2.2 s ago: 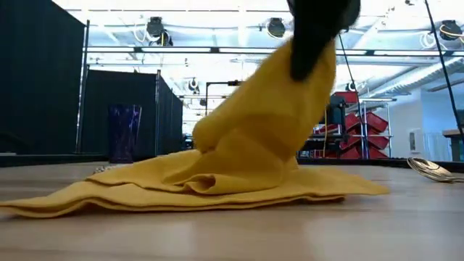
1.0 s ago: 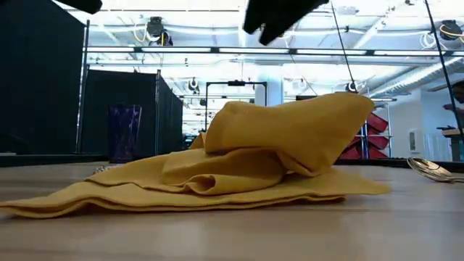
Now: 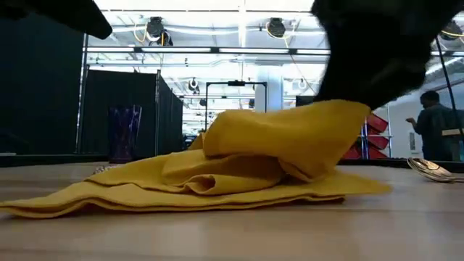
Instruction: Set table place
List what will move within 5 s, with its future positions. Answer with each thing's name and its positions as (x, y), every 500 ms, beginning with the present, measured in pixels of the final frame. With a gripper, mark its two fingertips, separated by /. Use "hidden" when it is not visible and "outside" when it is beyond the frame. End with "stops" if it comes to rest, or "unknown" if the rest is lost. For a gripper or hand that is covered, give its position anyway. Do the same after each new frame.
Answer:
yellow cloth napkin: (239, 166) (236, 166) (233, 165) (232, 165) (232, 166) (229, 151) (234, 141) (248, 135) (268, 120) (272, 116) (276, 115)
left gripper: (108, 35)/(103, 33) (118, 44)/(113, 42) (127, 53)/(123, 51) (138, 52)/(133, 51) (137, 51)/(132, 51) (135, 53)/(129, 52) (141, 36)/(135, 36) (169, 99)/(157, 111) (202, 123)/(194, 136) (223, 131)/(213, 139) (234, 131)/(228, 138)
right gripper: (348, 120)/(316, 109) (367, 96)/(327, 103) (386, 72)/(337, 97) (368, 109)/(311, 118) (316, 142)/(299, 132) (264, 102)/(271, 93) (280, 7)/(286, 3) outside outside outside outside

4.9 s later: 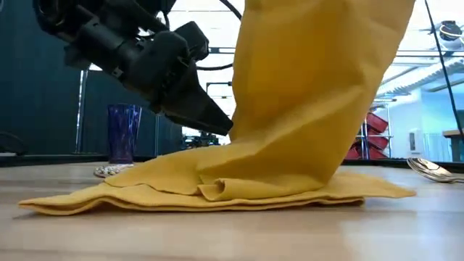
yellow cloth napkin: (276, 115) (276, 115) (265, 118) (254, 122) (243, 124) (232, 122) (221, 120) (218, 116) (218, 111) (228, 104) (231, 101)
left gripper: (232, 126)/(225, 134) (242, 151)/(238, 155) (220, 111)/(215, 115) (198, 70)/(193, 75) (184, 46)/(179, 51) outside outside outside outside outside outside
right gripper: outside outside outside outside (291, 16)/(299, 11) (270, 20)/(278, 15) (249, 25)/(256, 20) (251, 11)/(258, 9) outside outside outside

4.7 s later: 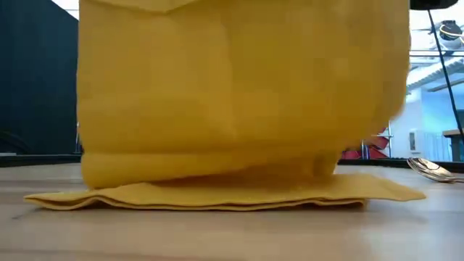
yellow cloth napkin: (236, 102) (228, 101) (221, 100) (219, 100) (215, 110) (211, 128) (209, 143) (207, 154) (200, 156) (191, 156) (187, 158)
left gripper: outside outside outside outside outside (125, 21)/(122, 17) (123, 49)/(120, 45) (125, 75)/(123, 71) (131, 79)/(129, 75) (137, 77)/(135, 74) (143, 82)/(140, 79)
right gripper: outside outside outside outside outside (306, 86)/(313, 83) (296, 99)/(304, 95) (289, 121)/(297, 118) (302, 124)/(299, 126) (327, 117)/(307, 118) (345, 127)/(322, 110)

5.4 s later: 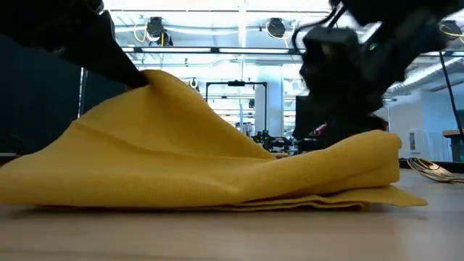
yellow cloth napkin: (188, 158) (188, 160) (188, 160) (189, 159) (190, 159) (190, 159) (190, 160) (204, 160) (227, 159) (243, 159) (236, 161)
left gripper: (147, 84)/(144, 80) (147, 89)/(144, 86) (152, 93)/(149, 90) (154, 95)/(151, 92) (155, 96)/(152, 92) (155, 96)/(152, 93) (153, 98)/(150, 94) (151, 102)/(148, 98) (148, 108)/(145, 104) (145, 112)/(143, 109) (144, 111)/(141, 107)
right gripper: (316, 152)/(296, 138) (284, 156)/(275, 140) (275, 161)/(264, 152) (272, 161)/(257, 148) (271, 163)/(250, 143) (269, 162)/(250, 148) (265, 156)/(255, 149) (275, 140)/(271, 136) (292, 118)/(294, 114) (304, 104)/(311, 100) (291, 120)/(299, 115)

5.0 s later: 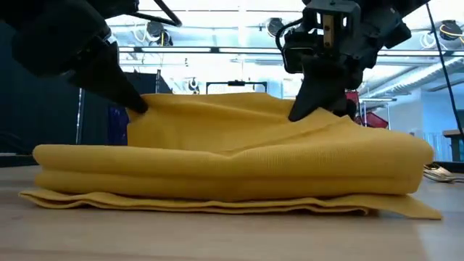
yellow cloth napkin: (236, 161) (233, 156) (233, 137) (232, 128) (231, 118) (252, 115) (248, 111) (234, 104) (238, 110) (234, 115) (233, 120)
left gripper: (144, 111)/(141, 107) (156, 92)/(152, 89) (161, 59)/(156, 57) outside outside outside outside outside outside outside outside
right gripper: (291, 120)/(299, 115) (282, 113)/(289, 108) (273, 61)/(280, 56) (275, 38)/(282, 33) (277, 15)/(284, 10) outside outside outside outside outside outside

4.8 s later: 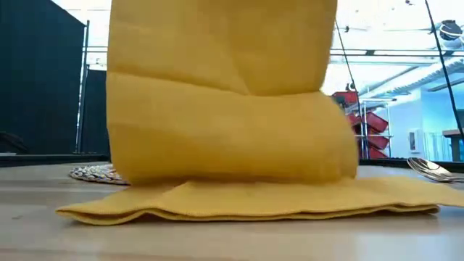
yellow cloth napkin: (232, 118) (233, 122) (236, 135) (236, 181) (238, 186) (238, 186) (238, 186) (239, 188) (245, 182) (236, 167) (228, 153)
left gripper: outside outside (169, 3)/(165, 1) (153, 73)/(146, 69) (145, 64)/(148, 54) (130, 99)/(139, 91) (152, 112)/(160, 104) (108, 198)/(147, 177) (120, 234)/(141, 190) (106, 167)/(122, 134) (92, 99)/(104, 79)
right gripper: outside outside (278, 36)/(283, 31) (302, 85)/(297, 83) (338, 75)/(336, 67) (463, 141)/(426, 146) (446, 145)/(394, 148) (463, 202)/(418, 193) (454, 206)/(413, 184) (457, 169)/(429, 151) (461, 131)/(445, 117)

